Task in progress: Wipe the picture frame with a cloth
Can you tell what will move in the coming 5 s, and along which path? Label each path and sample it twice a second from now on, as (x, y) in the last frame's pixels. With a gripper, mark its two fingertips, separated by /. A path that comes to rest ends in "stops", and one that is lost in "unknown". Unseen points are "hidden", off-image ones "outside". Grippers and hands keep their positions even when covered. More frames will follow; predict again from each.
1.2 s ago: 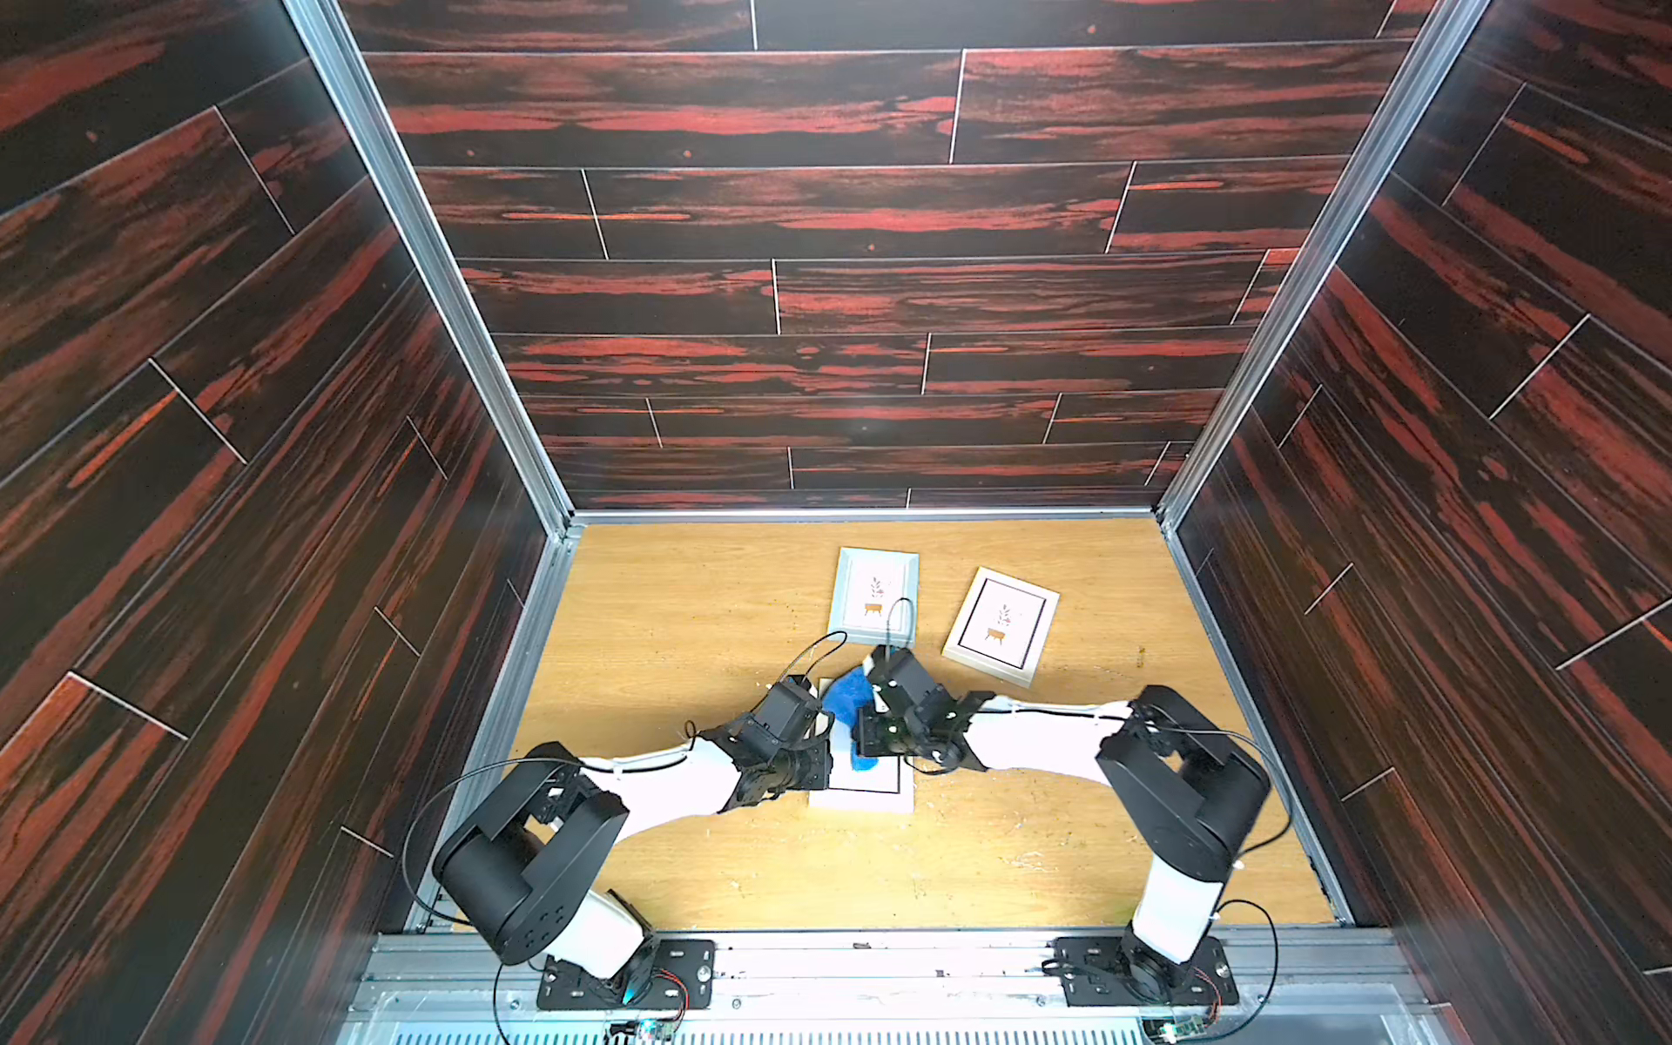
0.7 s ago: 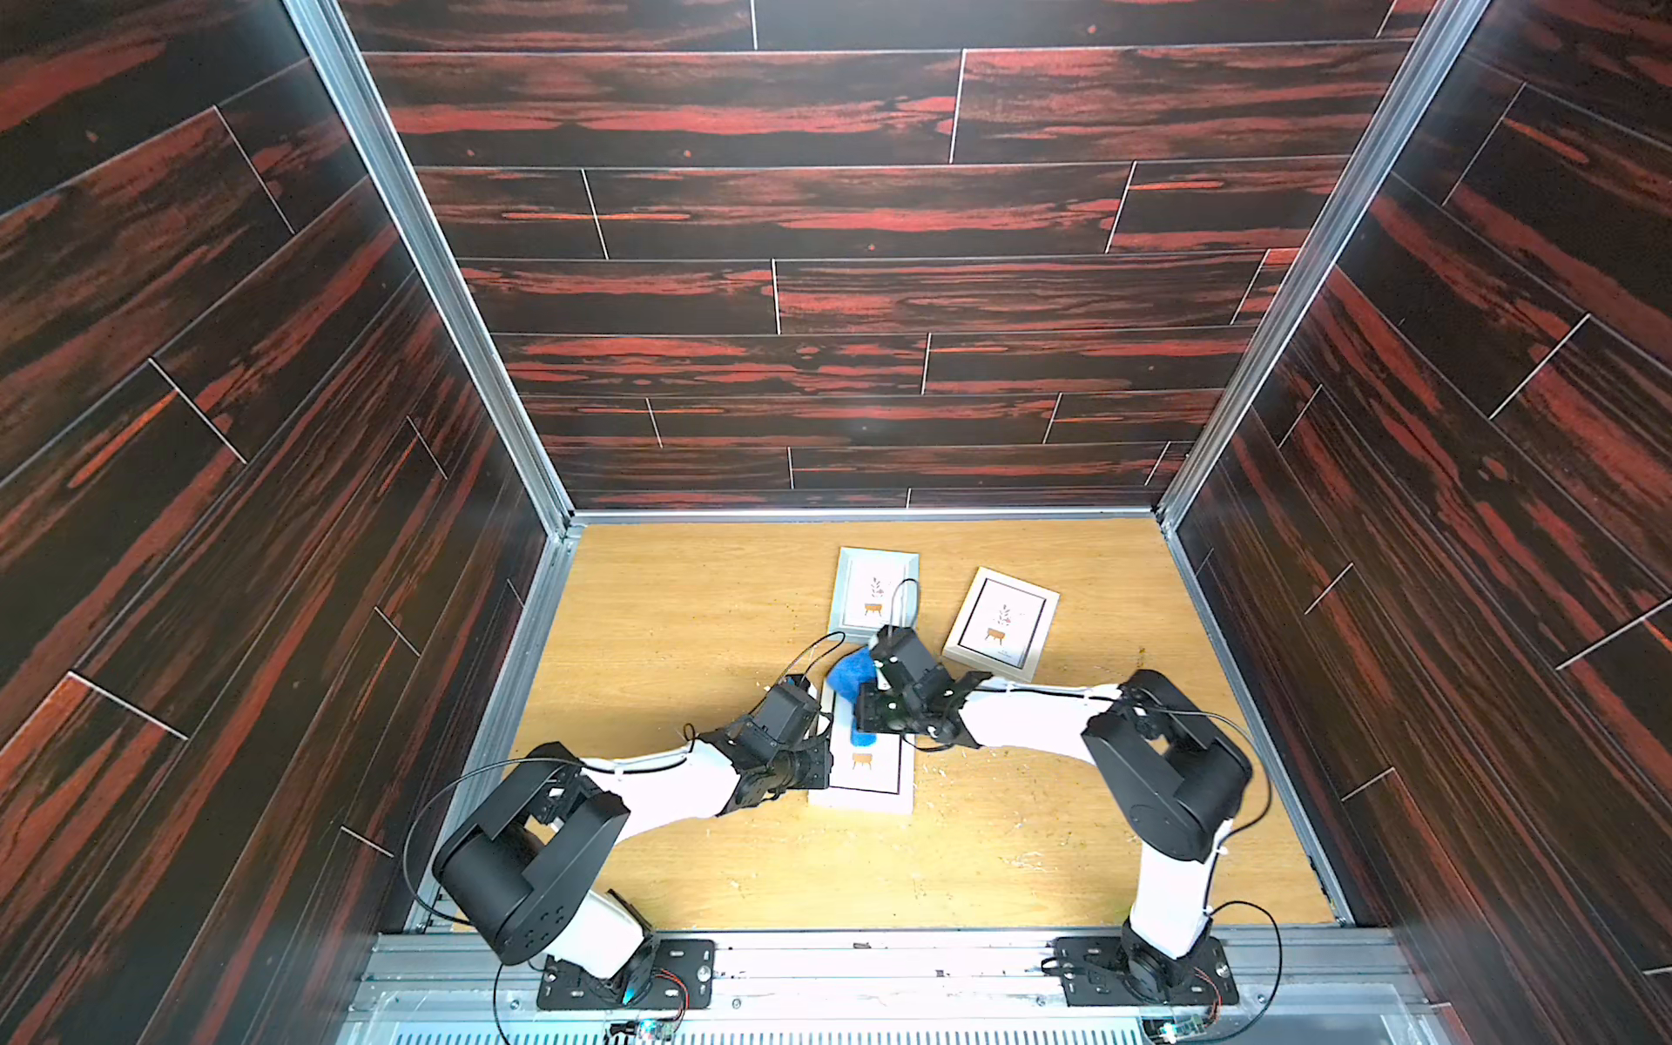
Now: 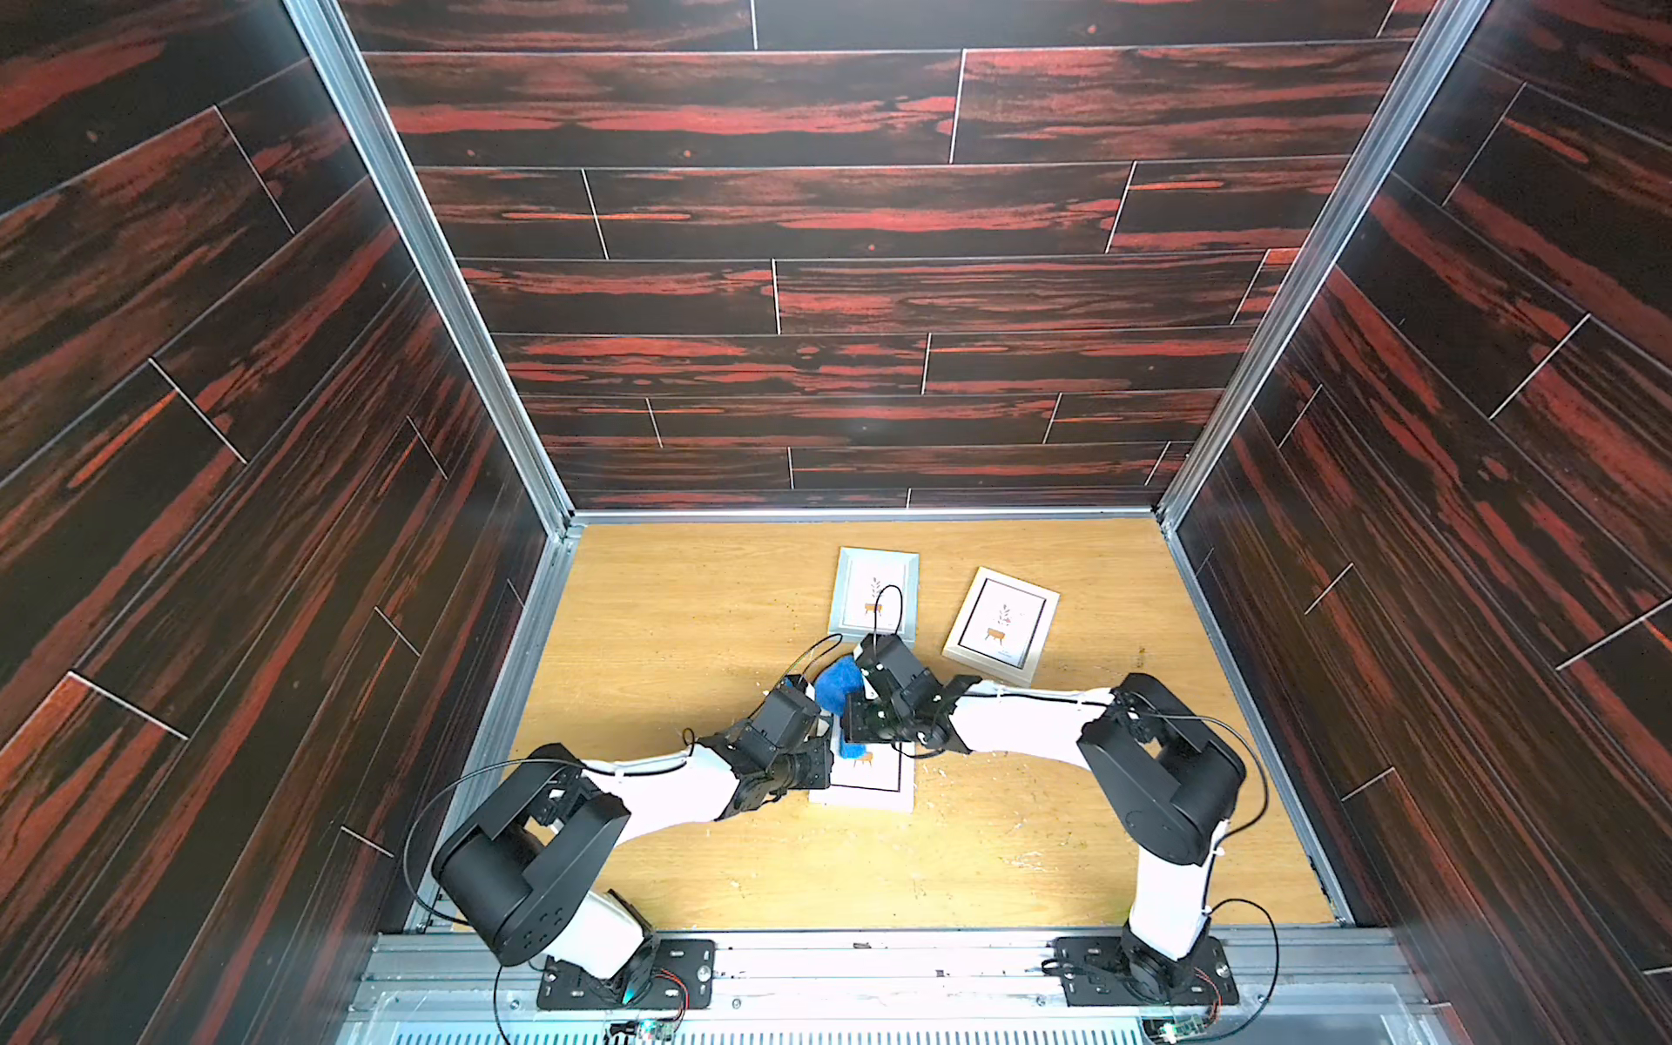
blue cloth: (846, 703) (870, 729) (873, 723) (866, 735) (877, 736) (874, 737) (922, 719) (931, 722) (932, 724) (913, 728) (887, 736)
white picture frame: (862, 745) (865, 739) (865, 739) (865, 738) (863, 736) (844, 732) (798, 713) (784, 656) (793, 617) stops
robot's left gripper: (814, 760)/(829, 760) (814, 760)/(829, 759) (814, 760)/(830, 759) (814, 760)/(830, 758) (814, 760)/(829, 758) (799, 758)/(815, 756) (746, 747)/(761, 743) (742, 676)/(756, 672) (748, 646)/(772, 641) (728, 675)/(760, 664) (827, 713)/(856, 709)
robot's right gripper: (844, 722)/(849, 722) (869, 748)/(874, 748) (849, 771)/(854, 770) (872, 761)/(877, 762) (881, 758)/(886, 758) (884, 751)/(889, 751) (921, 734)/(926, 735) (931, 741)/(937, 741) (931, 742)/(936, 742) (913, 746)/(918, 745) (878, 759)/(882, 757)

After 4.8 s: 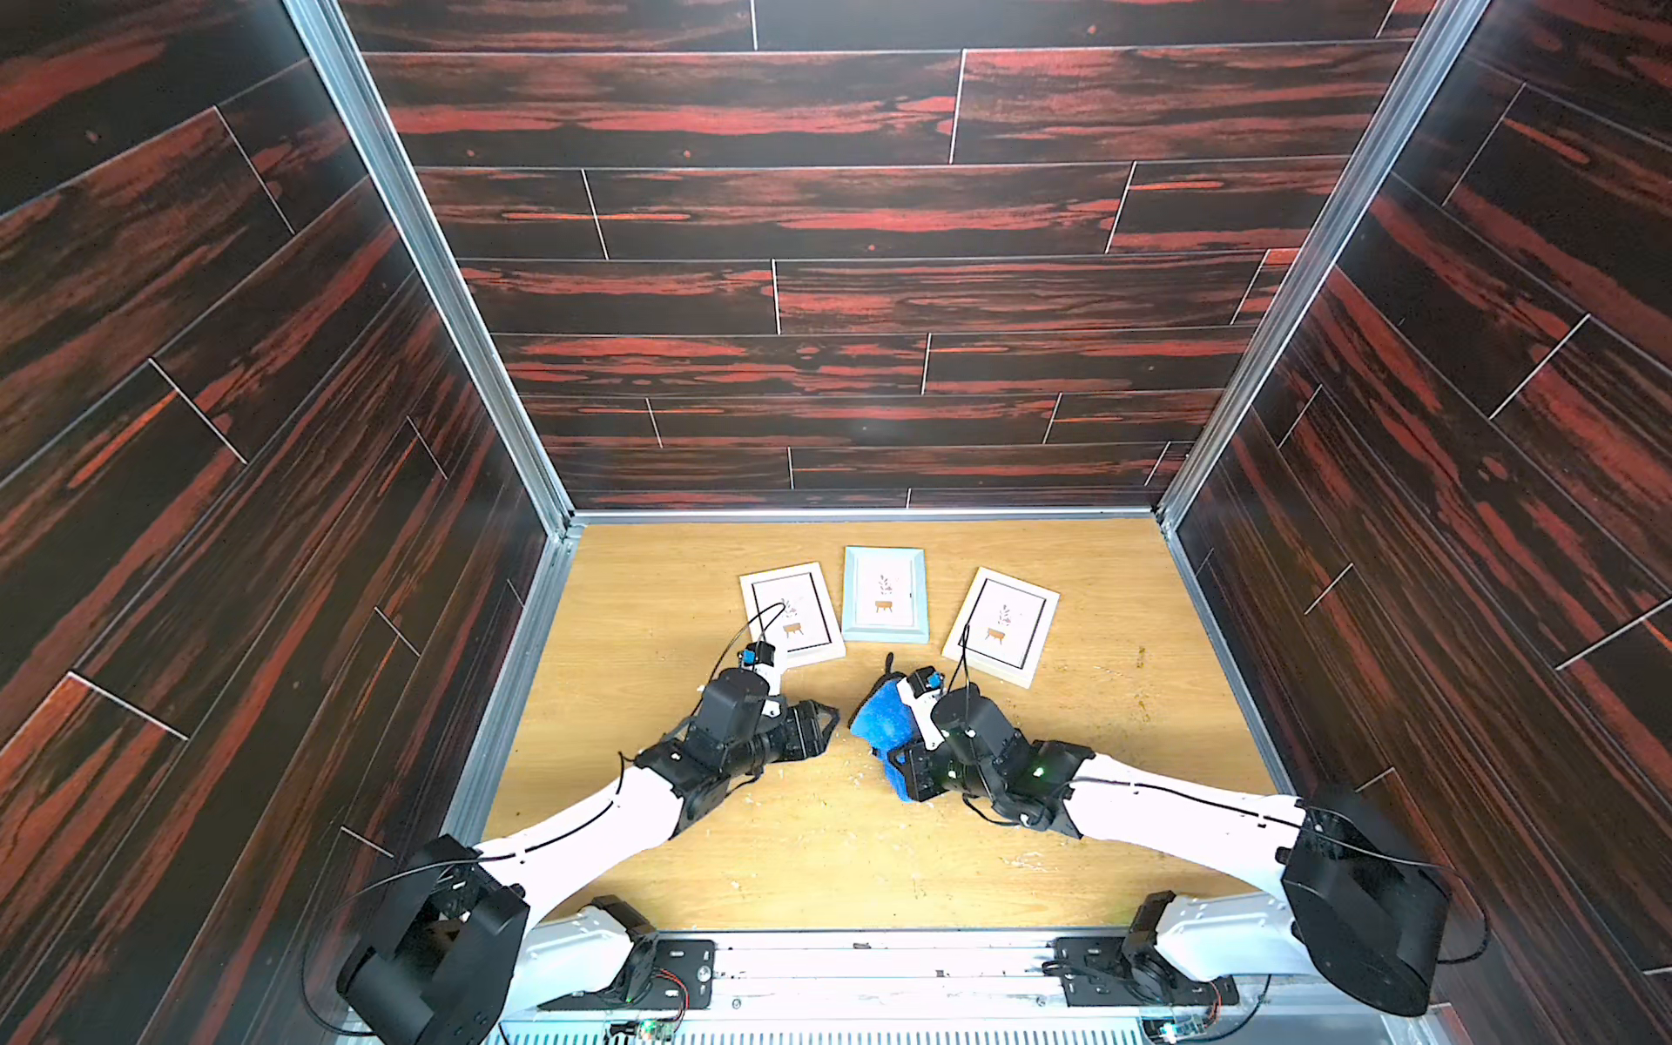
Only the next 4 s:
blue cloth: (888, 734) (886, 739) (871, 752) (849, 774) (836, 782) stops
robot's left gripper: (803, 718)/(836, 713) (852, 720)/(876, 717) (865, 719)/(868, 719) (809, 785)/(813, 785) (751, 770)/(793, 761) (654, 674)/(719, 649) (583, 667)/(644, 647) stops
robot's right gripper: (888, 756)/(893, 754) (874, 762)/(878, 760) (881, 757)/(898, 749) (867, 768)/(902, 746) (916, 721)/(961, 710) (1027, 640)/(1083, 654) (1103, 646)/(1163, 669) (1085, 653)/(1148, 667) (1078, 637)/(1147, 652)

